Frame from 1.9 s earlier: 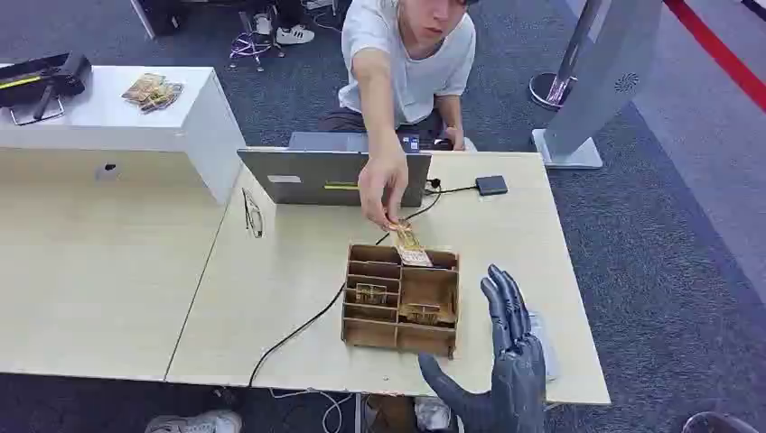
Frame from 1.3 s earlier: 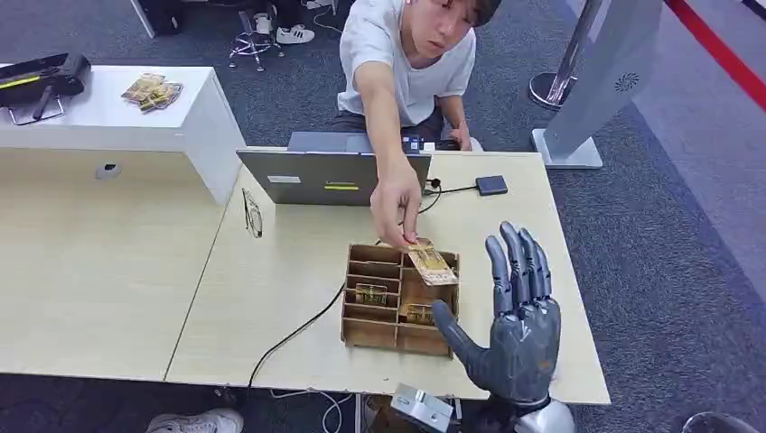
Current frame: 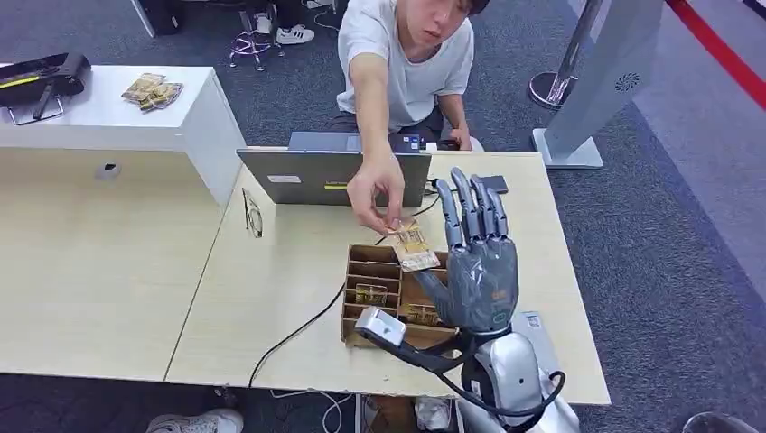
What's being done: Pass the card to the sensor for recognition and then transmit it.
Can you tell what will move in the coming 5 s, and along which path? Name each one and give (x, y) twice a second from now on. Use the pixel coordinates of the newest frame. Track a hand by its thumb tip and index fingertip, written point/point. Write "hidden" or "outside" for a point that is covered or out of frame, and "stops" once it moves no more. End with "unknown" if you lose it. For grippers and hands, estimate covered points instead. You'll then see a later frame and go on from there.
gold printed card: (412, 244) (416, 233) (411, 234) (402, 242) (411, 269) (426, 301) (452, 318) (474, 327) (488, 329) (501, 330) (515, 331)
robot hand: (413, 267)/(440, 182) (420, 249)/(421, 218) (417, 240)/(413, 228) (409, 248)/(404, 237) (425, 274)/(421, 262) (447, 304)/(445, 290) (471, 320)/(472, 306) (491, 329)/(493, 315) (502, 334)/(506, 318) (514, 336)/(520, 319) (527, 337)/(533, 320)
human hand on the left: (394, 225)/(387, 233) (395, 216)/(388, 224) (382, 160)/(370, 173) (399, 92)/(404, 109) (392, 97)/(399, 110) (377, 119)/(380, 128) (371, 127)/(374, 134) (367, 128)/(369, 135) (361, 127)/(361, 135) stops
human hand on the right: (454, 136)/(462, 150) (454, 136)/(462, 150) (453, 136)/(461, 150) (450, 137)/(457, 150) (439, 131)/(442, 148) (425, 122)/(425, 145) (414, 127)/(419, 144) (409, 132)/(417, 144) (412, 133)/(418, 145) (411, 133)/(416, 144) (408, 130)/(411, 139)

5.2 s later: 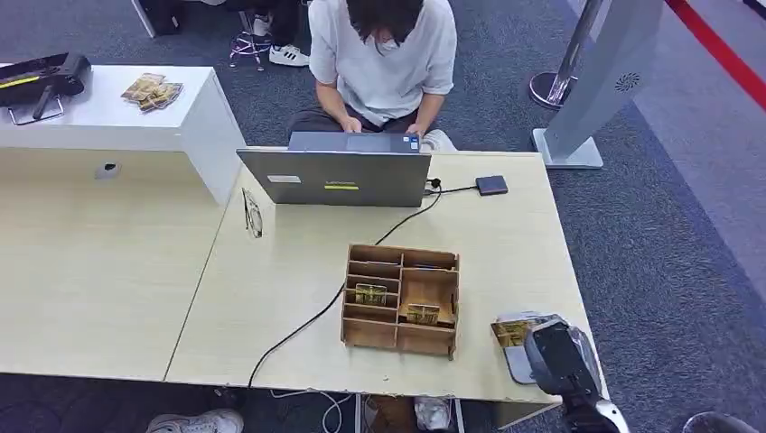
gold printed card: (519, 333) (528, 335) (531, 336) (529, 335) (527, 334) (524, 333) (521, 333) (519, 332) (521, 327) (525, 312) (515, 305)
robot hand: (531, 337)/(537, 321) (540, 339)/(546, 324) (543, 339)/(549, 324) (541, 337)/(547, 321) (539, 335)/(545, 318) (536, 333)/(542, 317) (533, 332)/(539, 316) (531, 331)/(536, 315) (534, 327)/(539, 312) (546, 318)/(548, 303) (538, 312)/(535, 295)
human hand on the left: (359, 126)/(357, 135) (358, 126)/(357, 135) (359, 126)/(357, 135) (359, 126)/(357, 135) (359, 126)/(357, 135) (360, 127)/(358, 136) (361, 127)/(359, 136) (363, 128)/(363, 136) stops

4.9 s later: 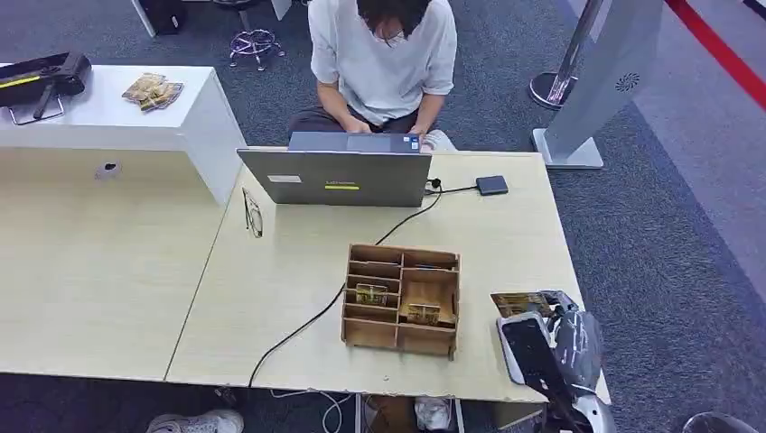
gold printed card: (521, 305) (492, 304) (462, 297) (438, 286) (429, 275) (427, 260) (429, 241) (429, 221) (433, 203) (441, 187) (449, 171)
robot hand: (545, 312)/(541, 295) (510, 310)/(510, 295) (479, 302)/(479, 287) (456, 292)/(456, 278) (445, 281)/(445, 268) (441, 265)/(438, 251) (438, 243)/(436, 228) (436, 223)/(435, 208) (438, 204)/(438, 189) (446, 189)/(446, 173) (454, 173)/(455, 157)

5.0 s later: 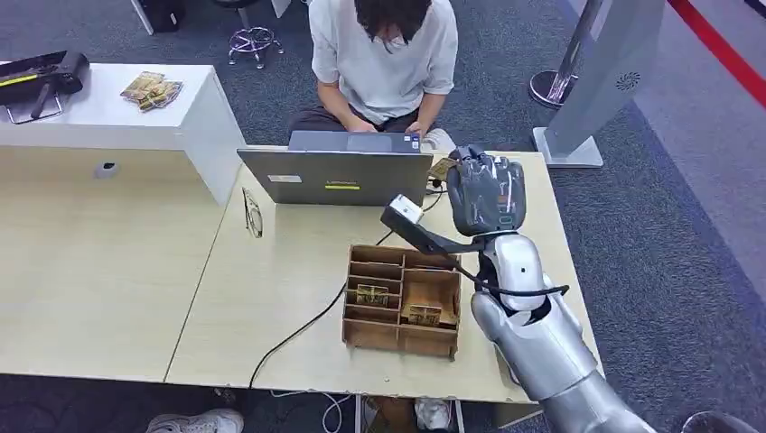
gold printed card: (449, 171) (455, 151) (461, 132) (467, 123) hidden hidden (429, 119) (413, 111) (401, 104) hidden hidden
dark smartphone: hidden hidden hidden hidden hidden hidden hidden hidden (312, 98) (295, 118) (277, 137)
robot hand: (454, 173)/(455, 157) (457, 154)/(459, 137) (461, 136)/(463, 118) (466, 125)/(466, 106) (460, 125)/(462, 94) (436, 146)/(452, 68) (398, 165)/(433, 83) (388, 214)/(430, 131) (381, 256)/(427, 174) (391, 273)/(424, 193) (400, 290)/(421, 213)
human hand on the left: (372, 127)/(373, 136) (384, 127)/(379, 135) (394, 128)/(384, 134) (395, 128)/(386, 134) (393, 127)/(386, 134) (389, 126)/(383, 134) (376, 121)/(369, 130) (349, 105)/(333, 113) (323, 95)/(301, 103) (304, 112)/(283, 119) (285, 129)/(264, 134)
human hand on the right: (407, 129)/(410, 139) (413, 122)/(417, 136) (423, 118)/(431, 131) (442, 124)/(459, 124) (450, 128)/(465, 126) (442, 123)/(455, 129) (415, 115)/(421, 134) (409, 103)/(406, 121) (404, 97)/(394, 113) (407, 112)/(395, 125) (410, 128)/(396, 136)

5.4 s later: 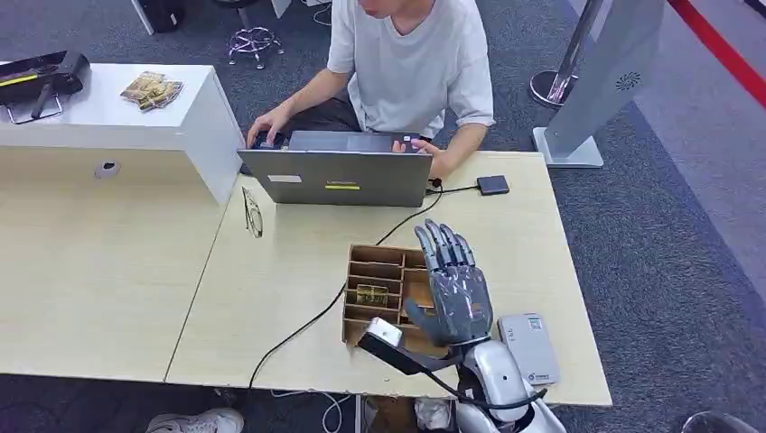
robot hand: (408, 304)/(419, 228) (413, 295)/(421, 225) (417, 288)/(421, 233) (422, 286)/(425, 234) (427, 285)/(428, 242) (429, 284)/(430, 247) (430, 282)/(432, 250) (431, 281)/(434, 254) (432, 282)/(436, 256) (433, 280)/(436, 266) (429, 268)/(430, 255)
human hand on the left: (270, 142)/(249, 146) (276, 141)/(258, 147) (281, 139)/(264, 147) (282, 133)/(259, 139) (272, 140)/(253, 144) (271, 145)/(255, 148) (277, 146)/(260, 149) (284, 147)/(266, 150) (280, 132)/(262, 135) (286, 129)/(270, 133) (285, 140)/(252, 141)

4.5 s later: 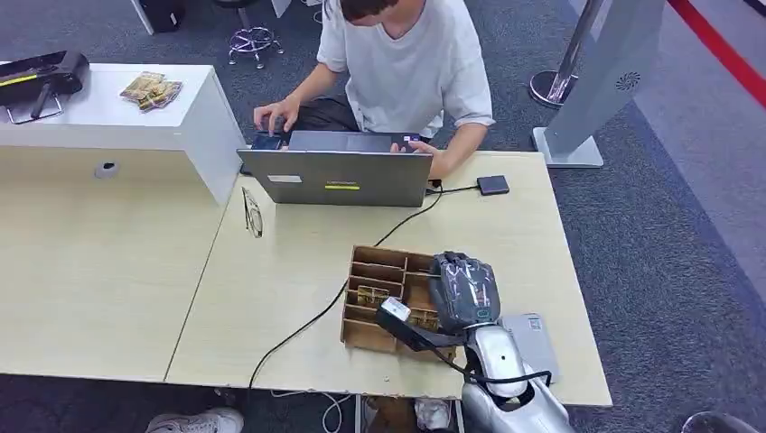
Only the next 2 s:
gold printed card: hidden hidden hidden (467, 126) (464, 183)
gold printed card: (433, 274) (434, 264) (436, 248) (423, 226) (414, 205)
robot hand: (433, 280)/(436, 266) (429, 268)/(430, 255) (426, 248)/(426, 236) (419, 244)/(418, 227) (413, 224)/(412, 207)
human hand on the left: (286, 129)/(270, 133) (285, 140)/(252, 141) (283, 146)/(248, 147) (283, 147)/(249, 142) (327, 126)/(311, 123)
human hand on the right: (410, 144)/(394, 146) (409, 142)/(393, 146) (406, 139)/(393, 144) (442, 114)/(437, 127) (452, 175)/(421, 165)

